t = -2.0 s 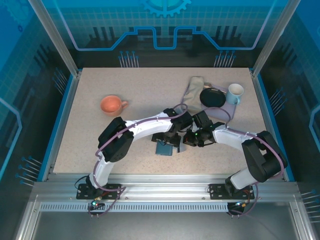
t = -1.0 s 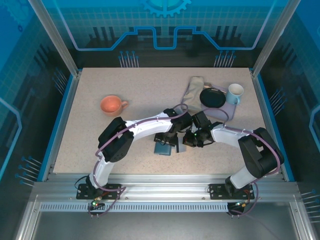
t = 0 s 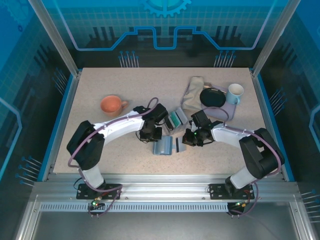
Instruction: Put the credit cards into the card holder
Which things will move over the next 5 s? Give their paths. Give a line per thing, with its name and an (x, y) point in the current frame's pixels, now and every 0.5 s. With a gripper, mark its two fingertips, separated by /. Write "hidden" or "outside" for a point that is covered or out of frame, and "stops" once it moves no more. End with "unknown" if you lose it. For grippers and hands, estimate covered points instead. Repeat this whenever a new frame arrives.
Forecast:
blue card holder: (163, 145) (173, 150) (176, 151) stops
white card with black stripe: (182, 145) (184, 142) (189, 144) (191, 146) (185, 146) (182, 145) (179, 147) (175, 148) (178, 146) stops
robot's left gripper: (154, 141)/(154, 141) (162, 147)/(162, 147) (163, 148)/(163, 148) (162, 148)/(162, 148) (162, 150)/(163, 150) (164, 150)/(165, 150) (165, 150)/(165, 150) (158, 152)/(165, 149) (160, 151)/(164, 149) stops
robot's right gripper: (184, 142)/(184, 142) (186, 137)/(186, 137) (189, 141)/(189, 141) (190, 145)/(190, 145) (184, 142)/(184, 142) (187, 140)/(187, 140) (180, 142)/(180, 142) (178, 146)/(178, 146) (178, 144)/(178, 144) (183, 145)/(183, 145) (180, 145)/(180, 145)

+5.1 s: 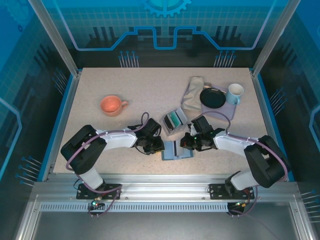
white card with black stripe: (179, 148) (174, 149) (171, 149) stops
robot's left gripper: (161, 151)/(163, 150) (161, 151)/(162, 150) (161, 151)/(162, 150) (162, 151)/(163, 150) (157, 150)/(161, 149) (154, 142)/(160, 140) (149, 135)/(156, 131) (145, 136)/(152, 131) stops
robot's right gripper: (181, 146)/(181, 146) (176, 146)/(176, 146) (172, 147)/(173, 147) (177, 149)/(179, 149) (175, 144)/(178, 144) (170, 120)/(175, 118) (168, 122)/(173, 119) (169, 124)/(174, 120) (171, 122)/(175, 119) stops

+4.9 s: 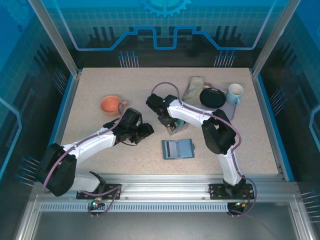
black credit card: (170, 123) (171, 123) (172, 123) (172, 122) (177, 121) (178, 117) (178, 117) (178, 117) (177, 129) (175, 144) (174, 146)
green credit card: (177, 119) (178, 119) (178, 119) (178, 119) (182, 118) hidden hidden (182, 115) stops
clear plastic card box: (177, 121) (177, 121) (178, 120) (178, 120) (182, 119) stops
robot's left gripper: (144, 137)/(152, 132) (144, 137)/(152, 132) (144, 137)/(152, 132) (144, 137)/(151, 133) (144, 137)/(151, 133) (150, 134)/(158, 128) (170, 120)/(175, 114) (175, 117)/(175, 117) (173, 123)/(173, 123) (173, 143)/(173, 143) (172, 146)/(172, 146)
robot's right gripper: (172, 120)/(174, 119) (172, 122)/(175, 119) (173, 120)/(176, 118) (174, 120)/(176, 118) (175, 117)/(175, 117) (181, 116)/(181, 116) (184, 116)/(184, 116) (183, 116)/(183, 116) (188, 125)/(195, 129) (188, 146)/(198, 147) (193, 146)/(196, 146)

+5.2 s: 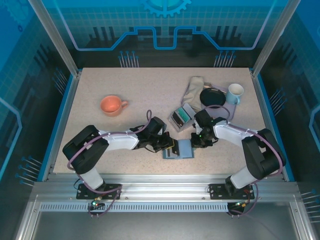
black credit card: (174, 146) (176, 146) (175, 148) (176, 148) (179, 146) (180, 146) (182, 147) stops
robot's left gripper: (173, 145)/(173, 145) (175, 145)/(175, 145) (173, 147)/(173, 147) (175, 147)/(175, 147) (177, 145)/(177, 145) (179, 146)/(179, 146) (180, 146)/(181, 146) (178, 148)/(179, 147) (181, 148)/(181, 148) (180, 148)/(182, 148) (171, 142)/(178, 140)
robot's right gripper: (193, 146)/(195, 146) (194, 146)/(195, 147) (194, 147)/(195, 147) (194, 147)/(194, 147) (194, 147)/(195, 147) (194, 146)/(195, 146) (194, 146)/(195, 147) (194, 146)/(195, 147) (194, 147)/(194, 147) (194, 146)/(195, 147) (191, 130)/(198, 130)

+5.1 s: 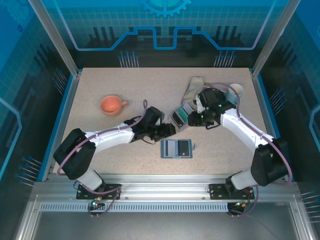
green credit card: (182, 115) (183, 115) (183, 116) (183, 116) (183, 116) (183, 116) (183, 115) (185, 112) (188, 114) (190, 127) (191, 140)
robot's left gripper: (167, 136)/(175, 133) (166, 120)/(173, 114) (168, 123)/(174, 118) (170, 122)/(174, 118) (170, 122)/(174, 118) (170, 122)/(174, 118) (170, 122)/(174, 118) (168, 123)/(173, 119) (166, 117)/(173, 111) (157, 140)/(165, 135) (155, 150)/(163, 146)
robot's right gripper: (190, 123)/(196, 123) (183, 113)/(188, 111) (182, 115)/(187, 112) (183, 116)/(188, 112) (183, 115)/(188, 112) (184, 114)/(188, 111) (185, 113)/(186, 111) (184, 110)/(184, 110) (190, 116)/(190, 116) (187, 138)/(187, 138) (193, 144)/(193, 144)

